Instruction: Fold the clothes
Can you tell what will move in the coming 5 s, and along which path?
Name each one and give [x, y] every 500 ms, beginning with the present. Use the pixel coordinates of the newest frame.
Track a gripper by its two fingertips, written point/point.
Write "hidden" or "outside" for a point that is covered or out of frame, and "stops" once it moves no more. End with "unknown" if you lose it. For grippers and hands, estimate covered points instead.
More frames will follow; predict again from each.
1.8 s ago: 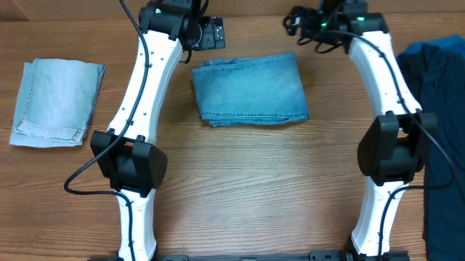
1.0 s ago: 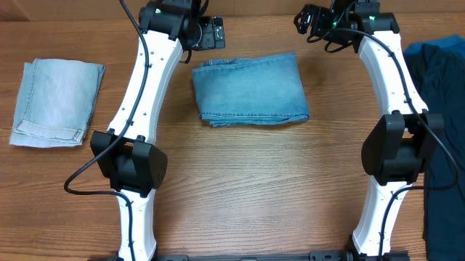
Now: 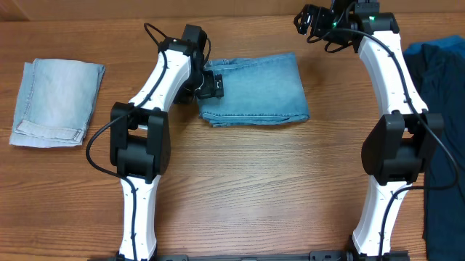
folded medium-blue jeans: [250, 90] [253, 90] [262, 90] [262, 90] [262, 88] [263, 87] [262, 89] [264, 89] [273, 88] [261, 69] [231, 48]
robot's left gripper: [191, 102]/[220, 97] [202, 102]/[230, 95] [209, 104]/[235, 97] [209, 104]/[236, 97] [209, 104]/[236, 97] [209, 104]/[236, 97] [209, 104]/[236, 97] [217, 103]/[244, 98] [240, 98]/[249, 96] [251, 85]/[253, 84] [207, 51]/[208, 50]
robot's right gripper: [296, 21]/[324, 29] [297, 9]/[325, 17] [293, 29]/[320, 39] [288, 83]/[302, 84] [289, 78]/[296, 78] [288, 74]/[288, 74] [277, 90]/[277, 90] [277, 90]/[277, 90] [283, 90]/[283, 90] [284, 62]/[284, 62] [343, 52]/[343, 52]

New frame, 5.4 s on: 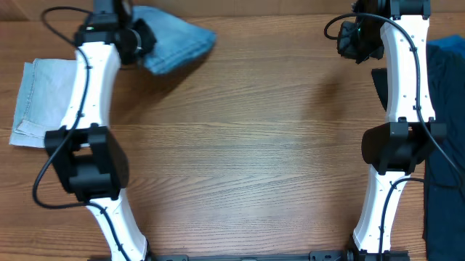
folded medium-blue jeans: [169, 39] [96, 39] [40, 54] [48, 51] [53, 61] [51, 68] [54, 86] [56, 98] stops
robot's left gripper: [148, 44]/[150, 43] [78, 34]/[80, 32] [11, 51]/[13, 49] [32, 50]/[33, 48] [36, 67]/[38, 65] [27, 70]/[29, 68] [30, 93]/[32, 90] outside/[23, 74] [20, 111]/[20, 111] [51, 138]/[51, 138] [64, 81]/[64, 81]

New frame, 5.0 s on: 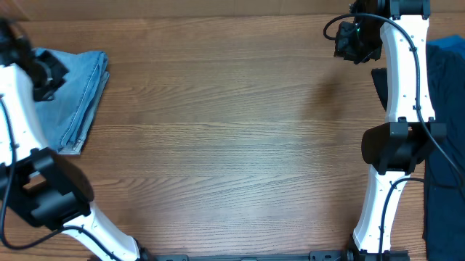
robot's left gripper: [64, 81]/[64, 81] [112, 97]/[112, 97] [71, 60]/[71, 60] [96, 94]/[96, 94] [66, 79]/[66, 79] [69, 103]/[69, 103] [58, 93]/[58, 93] [58, 82]/[58, 82] [74, 96]/[74, 96] [65, 97]/[65, 97] [81, 66]/[81, 66]

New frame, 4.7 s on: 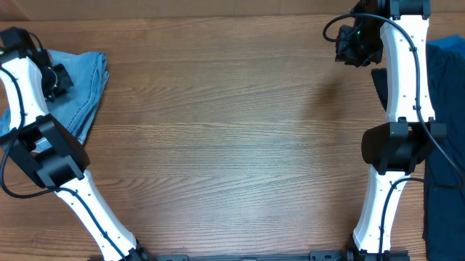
folded medium-blue jeans: [54, 101] [54, 101] [53, 101] [52, 101] [50, 102] [47, 102] stops
robot's left gripper: [62, 93]/[62, 93] [113, 68]/[113, 68] [119, 88]/[119, 88] [111, 90]/[111, 90] [98, 86]/[98, 86] [94, 81]/[110, 84] [143, 45]/[175, 53] [147, 45]/[179, 54] stops
robot's right gripper: [337, 60]/[345, 62] [337, 58]/[345, 60] [337, 59]/[345, 61] [337, 57]/[345, 60] [337, 57]/[345, 60] [339, 55]/[355, 60] [355, 52]/[390, 64] [355, 52]/[390, 65] [360, 10]/[405, 21] outside [393, 206]/[450, 203]

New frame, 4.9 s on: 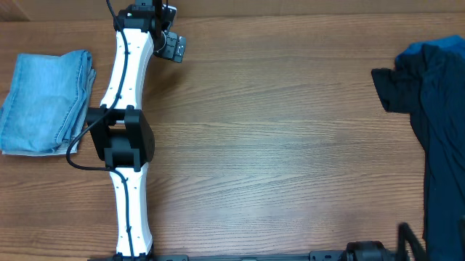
robot's left gripper: [147, 45]/[179, 54] [147, 45]/[179, 54] [147, 45]/[179, 54] [147, 45]/[179, 54] [147, 45]/[179, 54] [147, 45]/[179, 54] [147, 45]/[179, 54] [141, 29]/[176, 40] [18, 7]/[106, 28] outside/[86, 226] outside
robot's right gripper: [402, 215]/[461, 212] [351, 149]/[397, 142] [334, 144]/[375, 134] [328, 145]/[365, 136] [325, 146]/[361, 139] [322, 148]/[357, 144] stops

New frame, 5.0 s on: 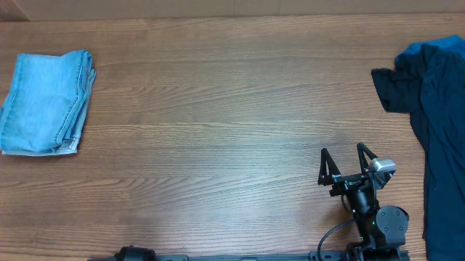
robot's left gripper: outside [75, 225]/[137, 242] [128, 139]/[175, 155] [146, 136]/[187, 152] [145, 143]/[185, 156] [142, 148]/[180, 159] [132, 148]/[172, 153] [126, 153]/[165, 153] stops

